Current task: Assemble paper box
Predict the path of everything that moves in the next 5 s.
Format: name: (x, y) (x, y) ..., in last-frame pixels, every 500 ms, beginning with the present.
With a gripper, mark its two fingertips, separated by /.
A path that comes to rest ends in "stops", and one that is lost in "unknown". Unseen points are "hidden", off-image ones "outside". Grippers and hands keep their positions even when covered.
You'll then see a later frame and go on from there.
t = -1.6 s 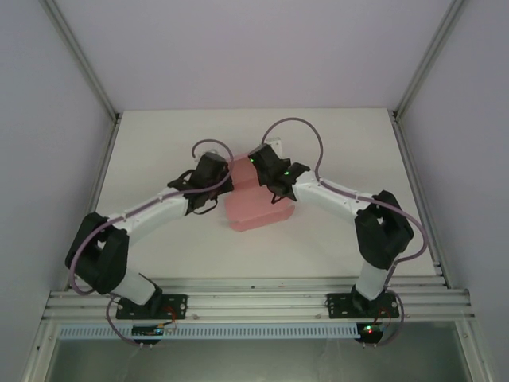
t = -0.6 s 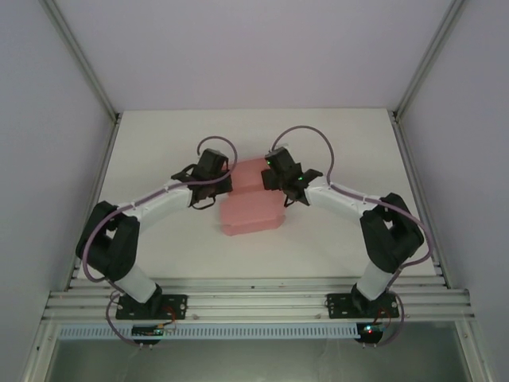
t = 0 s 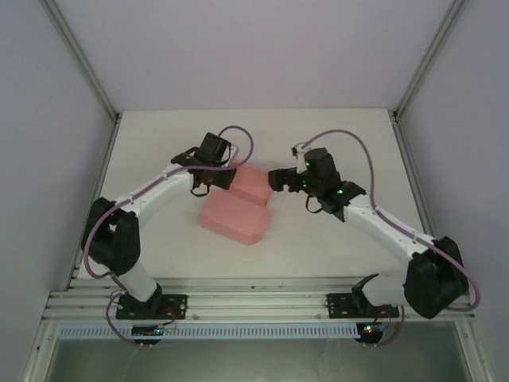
pink paper box: (239, 204) (241, 210) (243, 216) (243, 217) (241, 214) (240, 212) (239, 194) (254, 188) (258, 188) stops
robot's left gripper: (228, 173)/(228, 173) (243, 187)/(243, 187) (254, 190)/(254, 199) (253, 169)/(257, 196) (186, 142)/(217, 144) (166, 184)/(195, 174) (166, 183)/(194, 173) (170, 180)/(198, 170) (195, 172)/(222, 171) (226, 160)/(244, 169) (234, 168)/(239, 172)
robot's right gripper: (272, 173)/(298, 169) (308, 184)/(334, 187) (316, 190)/(342, 194) (316, 191)/(342, 196) (282, 195)/(305, 187) (249, 200)/(260, 184) (262, 196)/(262, 196) (280, 208)/(283, 208) (272, 201)/(291, 200) (274, 171)/(294, 160) (280, 172)/(285, 168)

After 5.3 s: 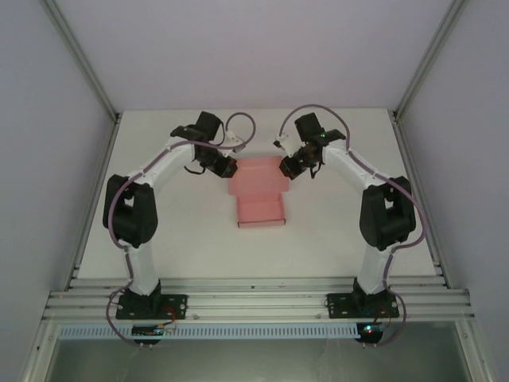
pink paper box: (259, 190) (258, 182) (258, 176) (258, 176) (258, 182) (260, 191) (261, 200) (262, 202) stops
robot's left gripper: (236, 171)/(236, 171) (234, 156)/(234, 156) (235, 155)/(235, 155) (237, 158)/(237, 158) (237, 177)/(237, 177) (237, 185)/(239, 185) (234, 197)/(243, 198) (222, 194)/(249, 198) (216, 167)/(243, 165) (231, 191)/(251, 188) (241, 201)/(252, 199)
robot's right gripper: (283, 170)/(284, 169) (283, 160)/(283, 160) (280, 158)/(281, 158) (281, 160)/(282, 160) (280, 177)/(281, 177) (281, 186)/(283, 186) (282, 202)/(290, 202) (273, 209)/(300, 202) (283, 175)/(310, 174) (280, 199)/(305, 198) (279, 203)/(304, 204)

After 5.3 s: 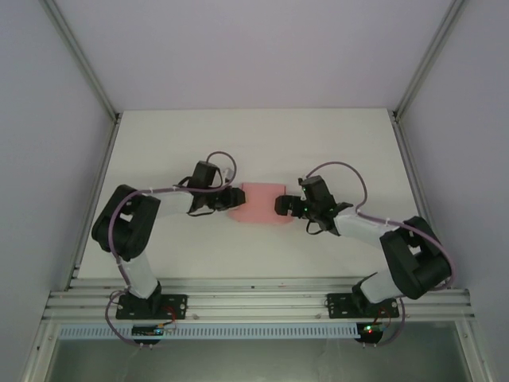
robot's left gripper: (242, 199)/(248, 198) (237, 199)/(239, 197) (238, 199)/(240, 197) (235, 197)/(241, 191) (237, 173)/(259, 187) (246, 189)/(260, 215) (247, 187)/(258, 214) (250, 187)/(257, 202) (250, 189)/(254, 199) (244, 196)/(247, 205) (242, 193)/(245, 201)
robot's right gripper: (279, 203)/(303, 205) (276, 194)/(295, 200) (265, 193)/(276, 202) (268, 191)/(273, 196) (280, 183)/(284, 192) (280, 185)/(282, 196) (278, 182)/(280, 194) (276, 184)/(278, 196) (276, 176)/(279, 198) (294, 170)/(306, 192) (302, 172)/(321, 185)

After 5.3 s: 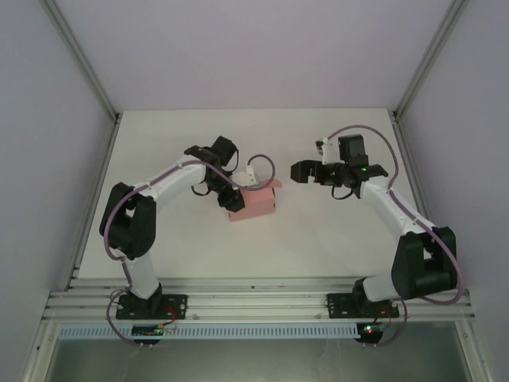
robot's left gripper: (242, 198)/(244, 206) (242, 200)/(245, 208) (242, 200)/(245, 208) (243, 199)/(246, 207) (244, 199)/(247, 207) (244, 199)/(247, 207) (246, 199)/(248, 207) (246, 198)/(249, 207) (244, 180)/(253, 203) (221, 190)/(231, 201) (227, 196)/(227, 196)
robot's right gripper: (291, 172)/(311, 173) (272, 186)/(286, 177) (275, 185)/(275, 185) (274, 186)/(275, 186) (275, 188)/(276, 188) (276, 191)/(277, 191) (278, 192)/(279, 192) (279, 194)/(279, 194) stops

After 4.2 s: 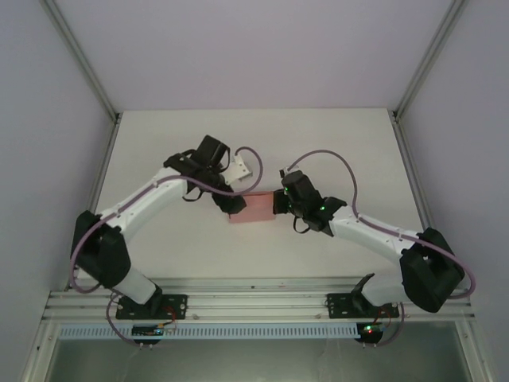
robot's left gripper: (229, 179)/(243, 201) (223, 192)/(229, 198) (229, 194)/(229, 194) (231, 194)/(231, 194) (232, 202)/(232, 202) (230, 202)/(239, 204) (214, 185)/(241, 189) (217, 185)/(242, 186) (229, 196)/(240, 197) (237, 194)/(237, 194) (222, 179)/(245, 179)
robot's right gripper: (277, 195)/(277, 195) (276, 196)/(277, 196) (277, 197)/(278, 197) (277, 201)/(277, 201) (277, 203)/(277, 203) (270, 205)/(279, 203) (272, 194)/(290, 192) (274, 189)/(300, 189) (276, 201)/(294, 200) (281, 198)/(281, 198) (274, 190)/(291, 191)

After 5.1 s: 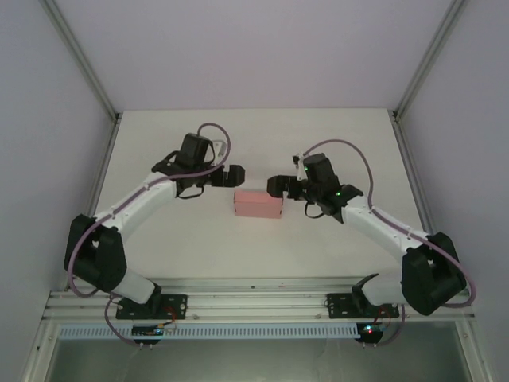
pink paper box: (258, 204) (258, 204) (258, 204) (259, 201) (261, 194) (265, 192) stops
robot's left gripper: (218, 172)/(242, 173) (163, 173)/(191, 167) (157, 182)/(185, 176) (157, 181)/(185, 175) (156, 181)/(184, 174) (157, 182)/(185, 176) (157, 182)/(185, 176) (153, 182)/(181, 179) (145, 185)/(174, 184) (140, 177)/(167, 173) (141, 181)/(168, 177)
robot's right gripper: (270, 184)/(293, 184) (254, 196)/(265, 173) (257, 216)/(259, 191) (257, 207)/(257, 197) (262, 189)/(262, 178) (263, 199)/(262, 179) (264, 215)/(264, 188) (316, 166)/(343, 157) (327, 185)/(352, 183) (333, 183)/(359, 182) (334, 183)/(360, 183)

